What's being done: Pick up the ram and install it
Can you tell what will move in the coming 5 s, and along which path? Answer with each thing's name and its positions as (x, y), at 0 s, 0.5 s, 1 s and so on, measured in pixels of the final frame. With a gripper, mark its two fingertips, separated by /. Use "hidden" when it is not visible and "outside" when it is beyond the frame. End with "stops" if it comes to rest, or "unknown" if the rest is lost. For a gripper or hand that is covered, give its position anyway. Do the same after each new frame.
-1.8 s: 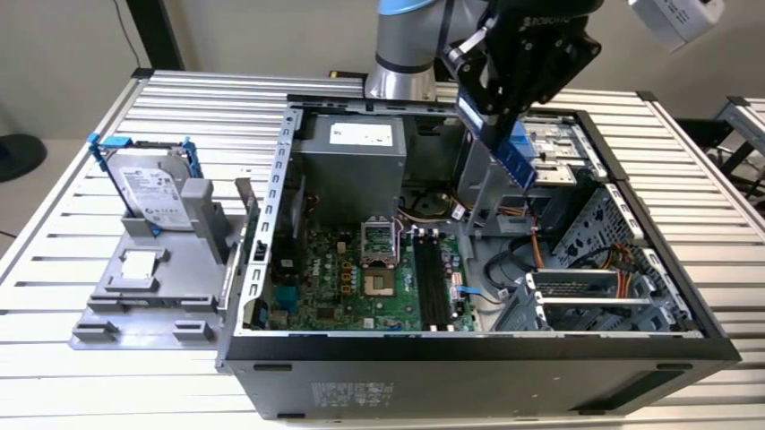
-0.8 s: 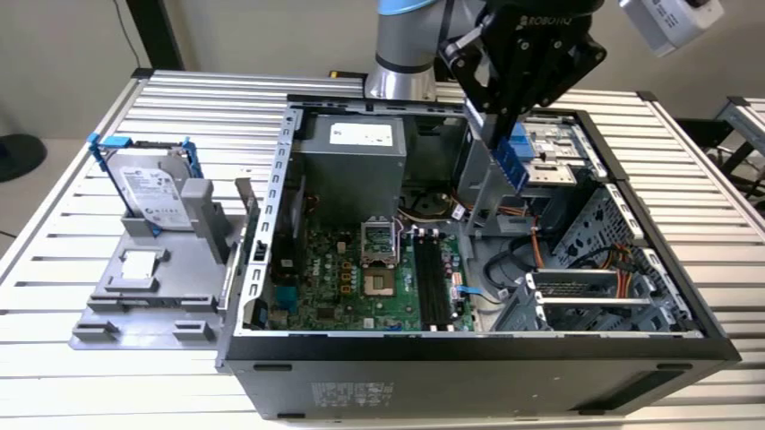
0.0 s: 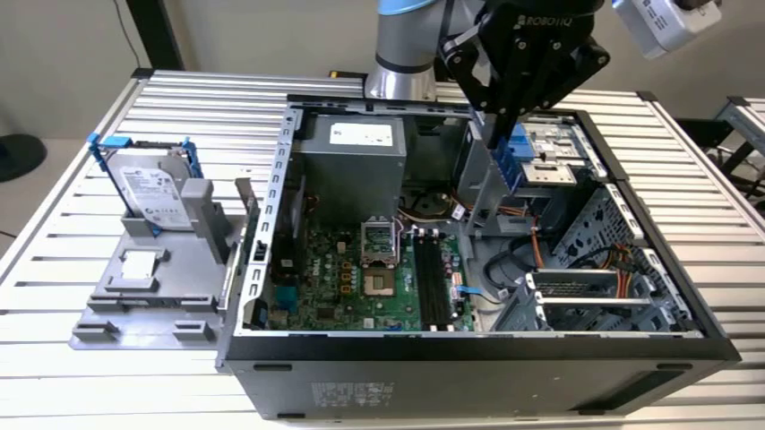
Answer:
RAM stick: (495, 141) (495, 142) (495, 143) (495, 144) (496, 146) (497, 147) (498, 149) (498, 152) (497, 159) (496, 166) (495, 173)
gripper: (493, 143)/(493, 143) (494, 144)/(494, 144) (494, 145)/(494, 145) (494, 145)/(494, 145) (495, 146)/(495, 146) (495, 146)/(495, 146) (497, 148)/(497, 148) (498, 153)/(498, 153) (500, 159)/(500, 159) (497, 167)/(497, 167) (494, 173)/(494, 173)

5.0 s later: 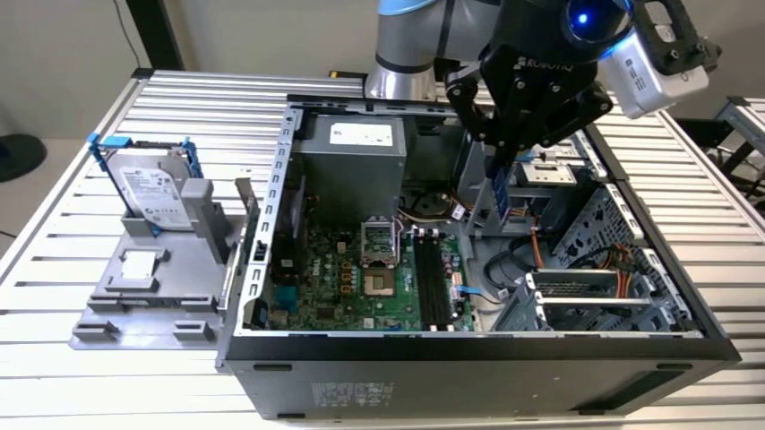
RAM stick: (495, 173) (493, 182) (493, 189) (492, 195) (491, 201) (490, 204) (488, 207) (485, 211) (482, 215) (473, 220) (467, 223)
gripper: (494, 173)/(494, 173) (492, 180)/(492, 180) (493, 187)/(493, 187) (493, 194)/(493, 194) (491, 199)/(491, 199) (490, 200)/(490, 200) (488, 206)/(488, 206) (485, 212)/(485, 212) (482, 217)/(482, 217) (471, 222)/(471, 222) (467, 226)/(467, 226)

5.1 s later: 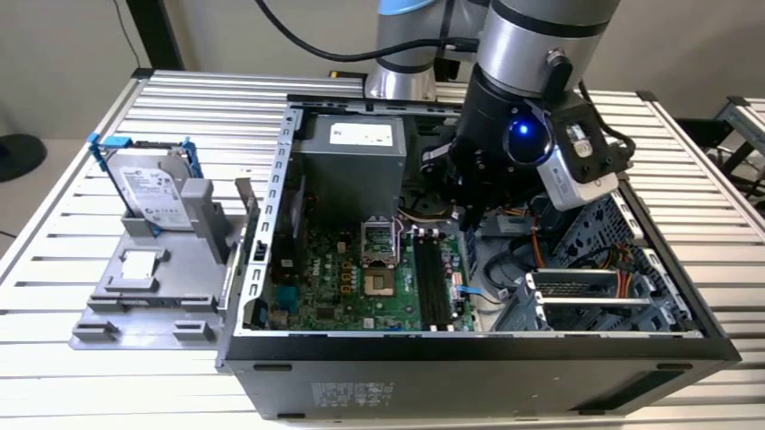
RAM stick: (466, 223) (465, 227) (463, 231) (462, 236) (460, 241) (458, 246) (455, 252) (454, 257) (452, 262) (449, 266) (448, 270)
gripper: (467, 226)/(467, 226) (465, 230)/(465, 230) (464, 235)/(464, 235) (463, 239)/(463, 239) (461, 244)/(461, 244) (458, 248)/(458, 248) (456, 253)/(456, 253) (453, 257)/(453, 257) (451, 262)/(451, 262) (449, 266)/(449, 266) (448, 270)/(448, 270)

